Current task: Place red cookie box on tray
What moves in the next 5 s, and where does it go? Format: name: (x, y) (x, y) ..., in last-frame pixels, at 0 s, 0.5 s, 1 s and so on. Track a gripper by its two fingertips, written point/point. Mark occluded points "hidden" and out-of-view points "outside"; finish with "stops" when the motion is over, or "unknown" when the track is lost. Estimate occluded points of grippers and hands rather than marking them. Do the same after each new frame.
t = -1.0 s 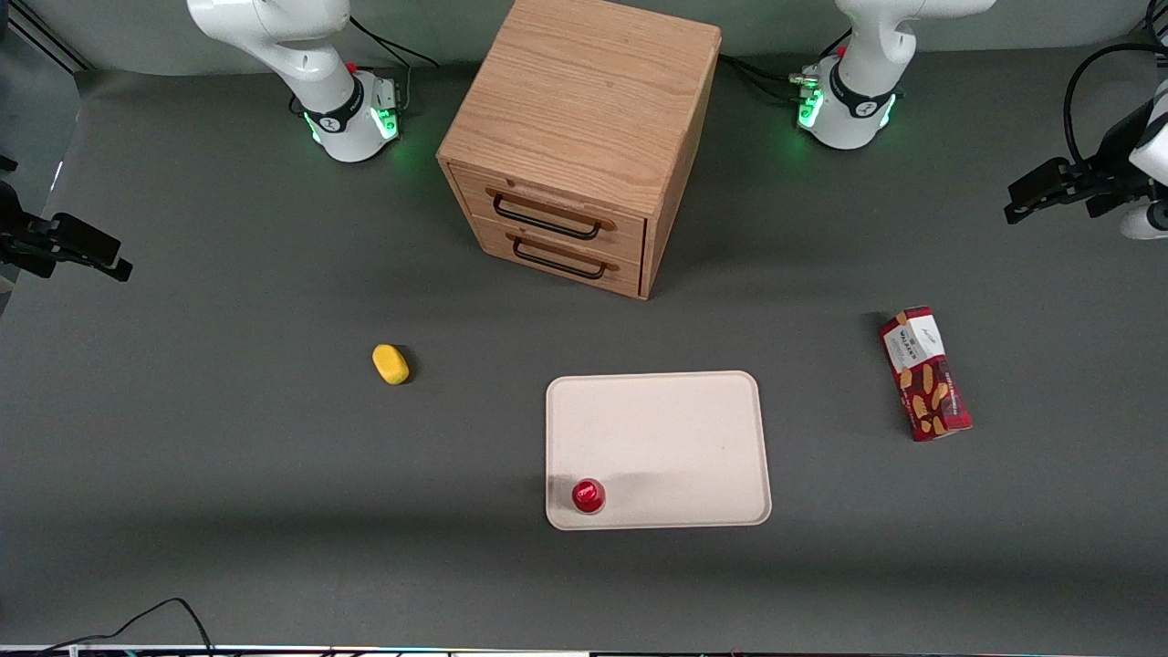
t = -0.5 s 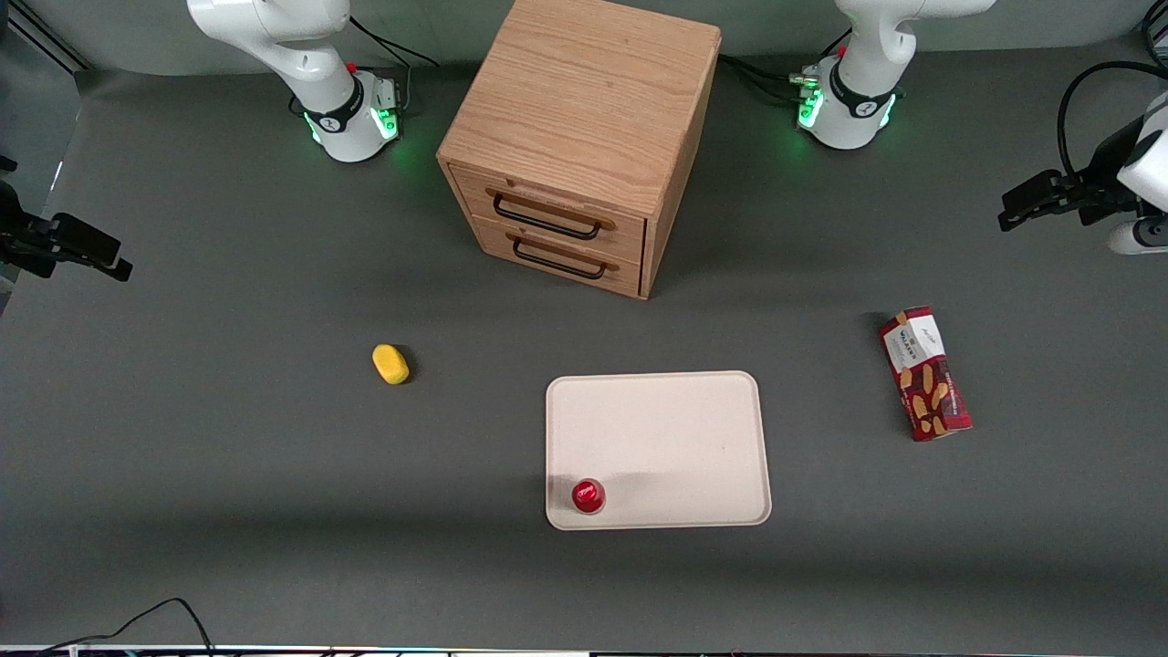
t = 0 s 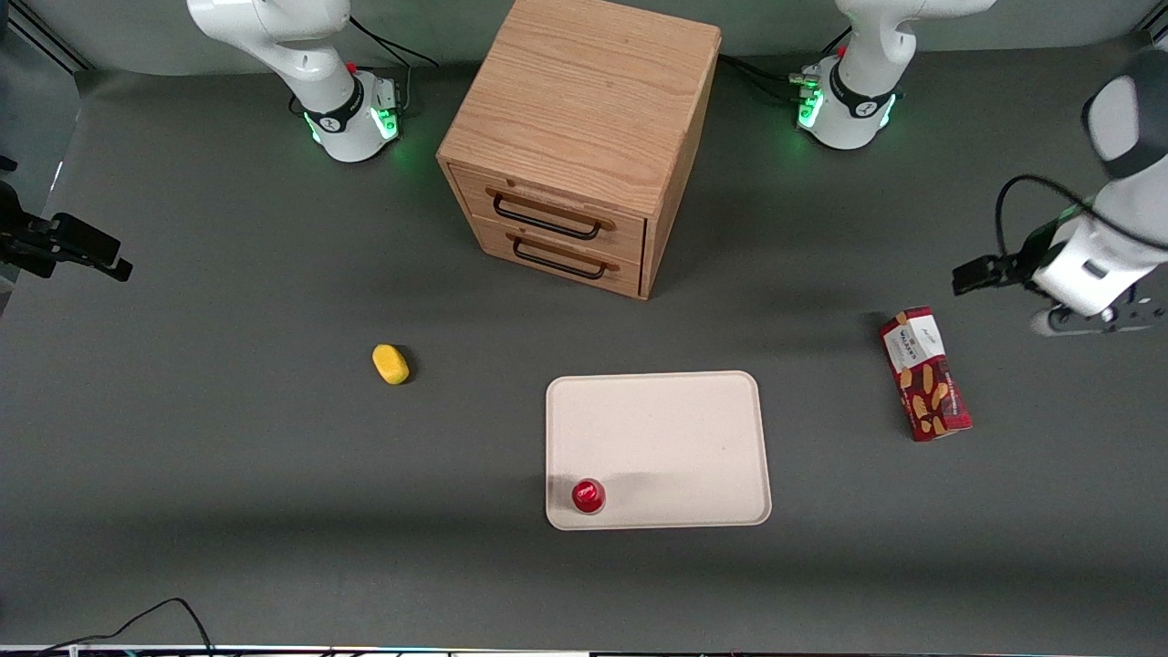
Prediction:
red cookie box: (927, 374) (927, 374) (928, 374) (935, 368) (957, 334) (992, 276) (914, 312) (768, 405) (737, 427) (731, 432) (725, 438)
gripper: (956, 292)/(1020, 286) (928, 345)/(983, 340) (915, 375)/(963, 371) (929, 379)/(938, 378) (966, 336)/(969, 335) (1042, 252)/(1047, 252) (845, 343)/(849, 342) (750, 421)/(752, 419) (730, 439)/(733, 438) (722, 446)/(741, 437) (739, 395)/(792, 369)

